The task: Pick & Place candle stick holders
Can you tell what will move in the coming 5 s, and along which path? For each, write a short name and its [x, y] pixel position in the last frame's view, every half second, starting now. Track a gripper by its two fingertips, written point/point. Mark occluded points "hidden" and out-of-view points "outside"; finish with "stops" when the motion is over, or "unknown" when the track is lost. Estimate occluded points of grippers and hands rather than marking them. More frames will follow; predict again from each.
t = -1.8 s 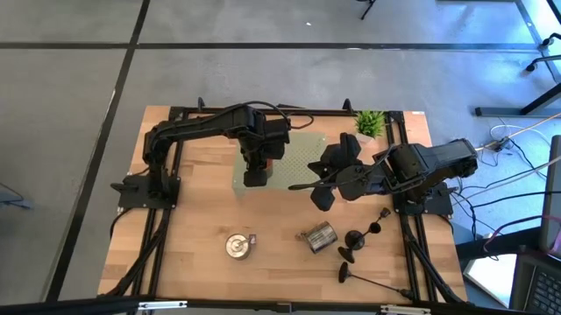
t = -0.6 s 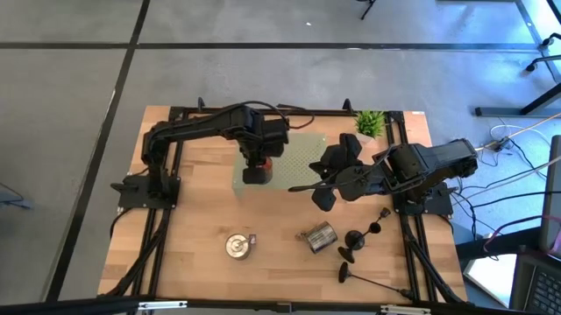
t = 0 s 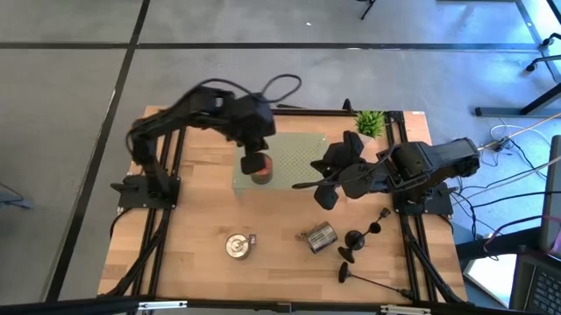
robot's left gripper: [267, 149]/[267, 149] [253, 152]/[253, 152] [245, 176]/[245, 176] [247, 223]/[247, 223] [272, 200]/[271, 200] [283, 164]/[283, 164] [278, 162]/[278, 162] [271, 164]/[271, 164] [265, 133]/[266, 133] [228, 143]/[228, 143] [229, 164]/[229, 164]
robot's right gripper: [311, 164]/[312, 164] [309, 162]/[309, 161] [302, 151]/[302, 150] [295, 153]/[295, 152] [298, 168]/[298, 167] [298, 164]/[298, 164] [298, 163]/[298, 163] stops

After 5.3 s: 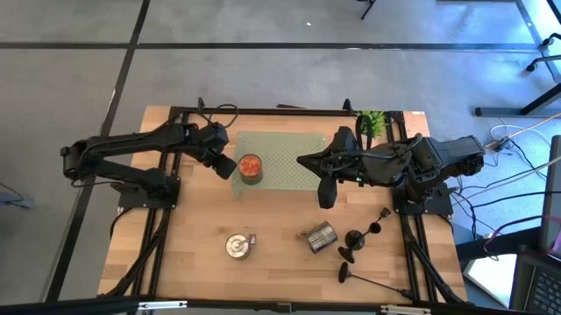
robot's left gripper: [227, 166]/[227, 166] [231, 166]/[231, 166] [236, 167]/[236, 167] [236, 171]/[236, 171] [234, 175]/[234, 175] [226, 162]/[226, 162] [225, 185]/[225, 186] [231, 227]/[231, 227] [257, 246]/[257, 246] [263, 256]/[263, 256] [256, 265]/[256, 265]
robot's right gripper: [298, 160]/[298, 159] [298, 159]/[298, 159] [298, 160]/[298, 159] [298, 160]/[298, 159] [297, 159]/[298, 159] [297, 161]/[297, 161] [309, 184]/[309, 184] [326, 220]/[326, 220] [344, 227]/[344, 227] [368, 225]/[368, 225] [383, 260]/[383, 260]

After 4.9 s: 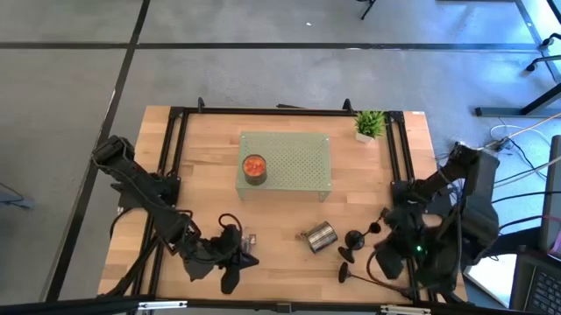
robot's left gripper: [259, 262]/[259, 262] [254, 267]/[254, 267] stops
robot's right gripper: [376, 248]/[376, 248] [385, 273]/[385, 272] [375, 263]/[388, 259] [363, 244]/[375, 240] [357, 237]/[366, 235] [357, 234]/[358, 234] [353, 231]/[353, 231] [357, 248]/[358, 247] [366, 255]/[376, 251] [361, 243]/[376, 239] [358, 238]/[372, 234]

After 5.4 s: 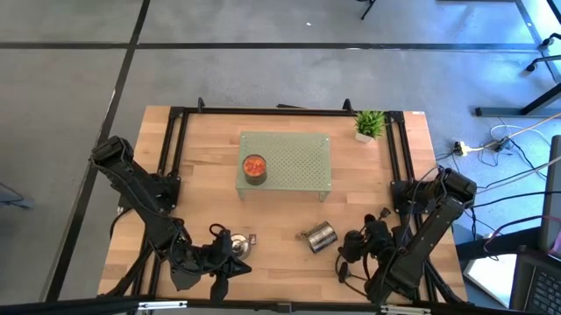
silver jar with tag: [321, 237] [321, 237] [307, 228] [291, 212] [273, 197] [261, 187] [262, 186] [262, 184] [264, 182] stops
black candlestick holder: [360, 231] [356, 231] [348, 229] [337, 221] [321, 226] [304, 238] [290, 246] [276, 255] [268, 258] [264, 242] [261, 205]
black candlestick holder: [364, 236] [365, 237] [370, 248] [372, 249] hidden hidden hidden [349, 221] [347, 218] [345, 213] [343, 208]
tall black candlestick holder: [374, 283] [374, 283] [373, 293] [373, 296] [373, 296] [373, 294] stops
robot's left gripper: [251, 270]/[251, 270] [251, 270]/[251, 270] [251, 268]/[251, 268] [252, 268]/[252, 268] [253, 265]/[253, 265] [268, 265]/[268, 265] [271, 262]/[269, 269] [273, 262]/[270, 270] [274, 262]/[270, 269] [271, 267]/[271, 268] [273, 254]/[273, 254]
robot's right gripper: [356, 232]/[366, 229] [357, 230]/[357, 229] [348, 227]/[349, 226] [337, 218]/[337, 218] [327, 216]/[328, 215] [294, 246]/[294, 245] [289, 261]/[289, 260] [274, 258]/[274, 257] [267, 256]/[268, 255] [265, 256]/[266, 255] [264, 258]/[267, 248]

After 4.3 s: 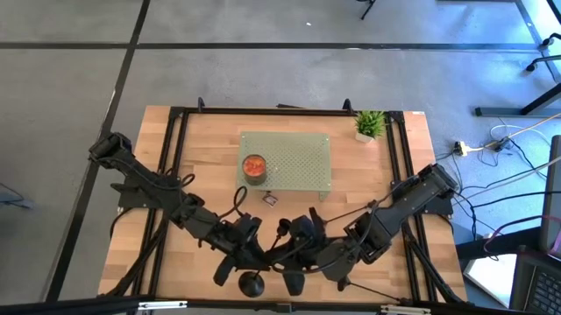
black candlestick holder: [266, 257] [262, 220] [259, 182] [256, 144] [257, 139] [259, 134] [259, 126] [259, 115] [256, 103] [252, 93] [249, 88]
black candlestick holder: [345, 214] [344, 210] [342, 206] [340, 201] hidden hidden hidden [340, 201] stops
robot's left gripper: [272, 265]/[270, 269] [273, 264]/[272, 264] [268, 215]/[268, 216] [264, 149]/[264, 150] [267, 144]/[267, 145] [267, 138]/[267, 139] [267, 131]/[268, 131] [266, 119]/[266, 120] [263, 108]/[263, 109] [258, 98]/[258, 99] [255, 93]/[255, 93]
robot's right gripper: [266, 255]/[266, 254] [264, 260]/[266, 253] [267, 261]/[270, 249] [270, 249]/[273, 235] [277, 226]/[278, 212] [275, 214]/[277, 200] [271, 202]/[273, 189] [267, 185]/[269, 172] [263, 162]/[266, 150] [262, 143]/[265, 132] [264, 128]/[267, 118]

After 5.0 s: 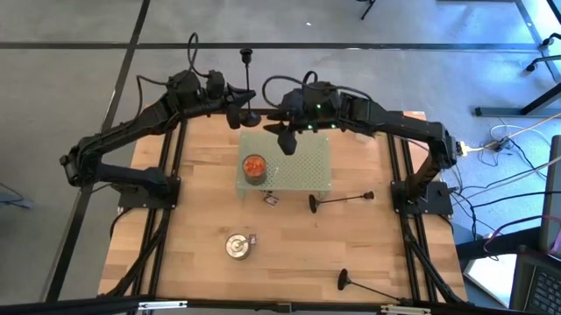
black candlestick holder: [249, 88] [248, 88] [247, 87] [247, 87] [246, 86] [247, 89] [249, 94] [251, 100] [255, 110] [259, 122] [259, 120]
robot's left gripper: [255, 93]/[255, 93] [253, 91]/[253, 92] [253, 91]/[253, 91] [253, 91]/[253, 92] [252, 91]/[252, 91] [252, 90]/[252, 91] [253, 90]/[253, 91] [257, 100]/[257, 101] [256, 112]/[256, 113] [264, 123]/[264, 124] [265, 122]/[266, 123]
robot's right gripper: [264, 128]/[267, 118] [264, 100]/[267, 93] [268, 82]/[269, 76] [263, 104]/[263, 99] [276, 99]/[281, 93] [298, 100]/[303, 93] [310, 113]/[316, 105] [315, 116]/[321, 108] [322, 111]/[329, 102] stops

